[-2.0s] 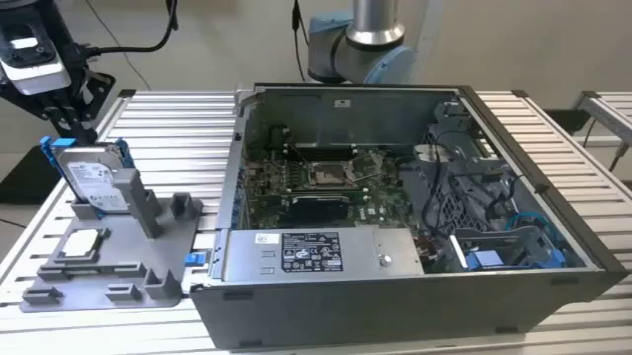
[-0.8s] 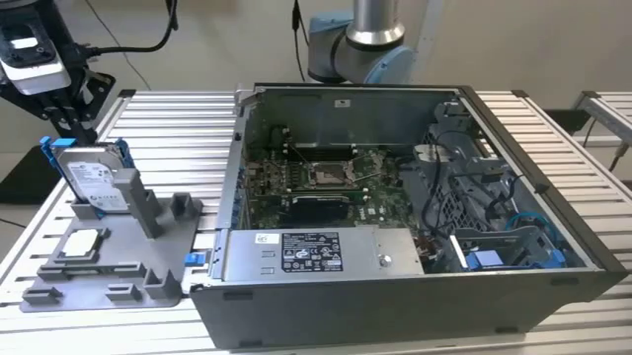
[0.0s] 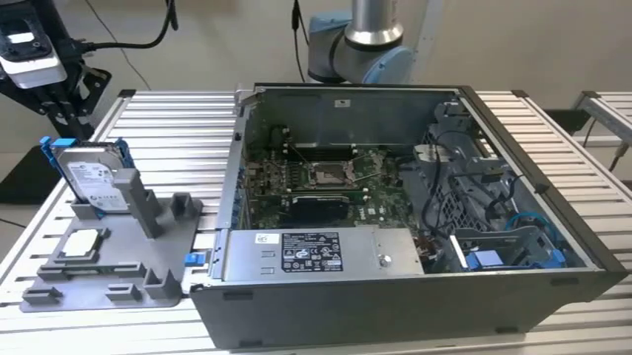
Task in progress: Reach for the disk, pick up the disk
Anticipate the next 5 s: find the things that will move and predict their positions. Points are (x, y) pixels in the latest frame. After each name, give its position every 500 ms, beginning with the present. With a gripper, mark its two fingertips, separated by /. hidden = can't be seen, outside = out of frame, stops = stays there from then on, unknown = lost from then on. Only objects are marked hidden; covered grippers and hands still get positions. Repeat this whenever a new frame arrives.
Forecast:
gripper: (87, 137)/(87, 137) (75, 135)/(75, 135) (64, 133)/(64, 133) (59, 131)/(59, 131) stops

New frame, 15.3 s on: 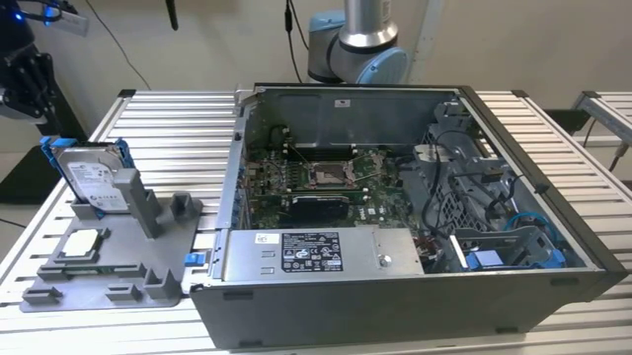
gripper: (55, 135)/(55, 135) (57, 136)/(57, 136) (63, 111)/(39, 148) (63, 112)/(39, 148) (65, 113)/(42, 149) (68, 118)/(46, 154) (72, 122)/(50, 159) (75, 128)/(54, 164) (78, 132)/(58, 168) stops

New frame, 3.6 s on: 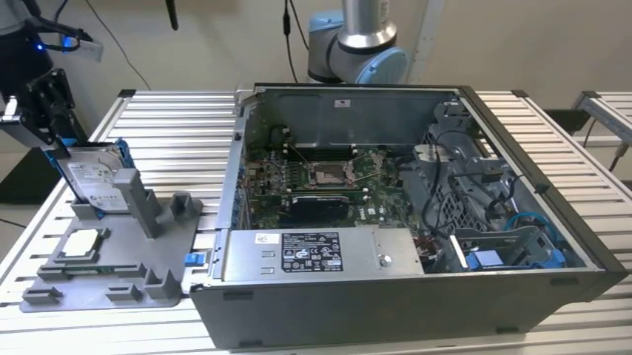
gripper: (76, 128)/(55, 165) (79, 133)/(59, 169) (79, 133)/(59, 169) (79, 133)/(59, 170) (80, 135)/(61, 172) (82, 138)/(62, 174) (84, 141)/(64, 177) (85, 144)/(65, 180) (87, 147)/(66, 183) (89, 149)/(68, 186) (83, 173)/(83, 173)

